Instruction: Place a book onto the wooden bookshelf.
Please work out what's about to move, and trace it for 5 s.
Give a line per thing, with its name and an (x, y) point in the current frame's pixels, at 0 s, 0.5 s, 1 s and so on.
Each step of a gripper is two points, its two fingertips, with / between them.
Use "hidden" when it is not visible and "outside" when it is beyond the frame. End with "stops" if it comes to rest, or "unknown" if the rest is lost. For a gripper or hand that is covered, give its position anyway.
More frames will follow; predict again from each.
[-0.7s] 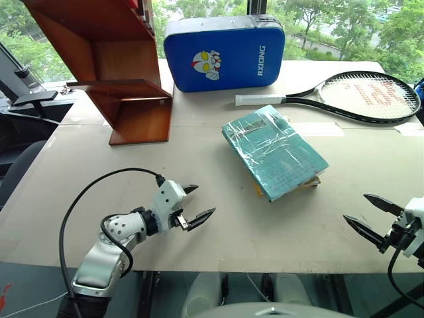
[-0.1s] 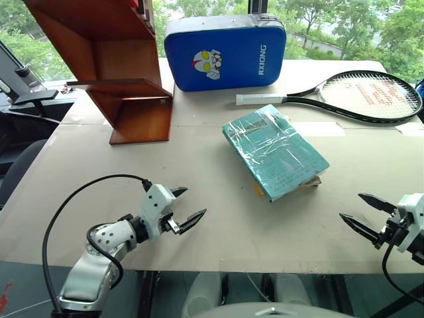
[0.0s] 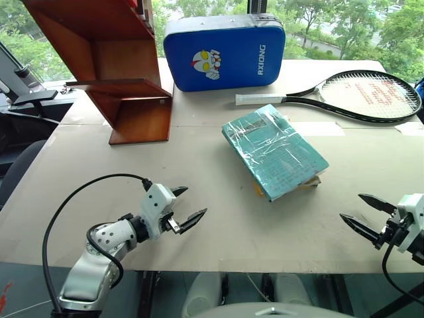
teal plastic-wrapped book: (274, 152) (273, 151) (272, 150) (264, 152) (261, 153) (262, 153) (262, 117) (227, 60) (165, 62) (113, 64) (108, 64)
left gripper: (189, 187)/(207, 208) (183, 171)/(198, 196) (177, 154)/(188, 183) (182, 150)/(193, 176) (212, 156)/(224, 166) (244, 162)/(250, 156) (237, 132)/(242, 130) (202, 64)/(205, 70) (147, 60)/(149, 67) (100, 56)/(102, 64) (93, 56)/(108, 75)
right gripper: (358, 194)/(339, 213) (337, 172)/(325, 185) (317, 149)/(311, 157) (310, 138)/(305, 143) (330, 138)/(320, 153) (338, 151)/(324, 179) (341, 147)/(326, 175) (337, 127)/(324, 155) (330, 101)/(316, 129) (325, 82)/(309, 110) (323, 97)/(308, 123)

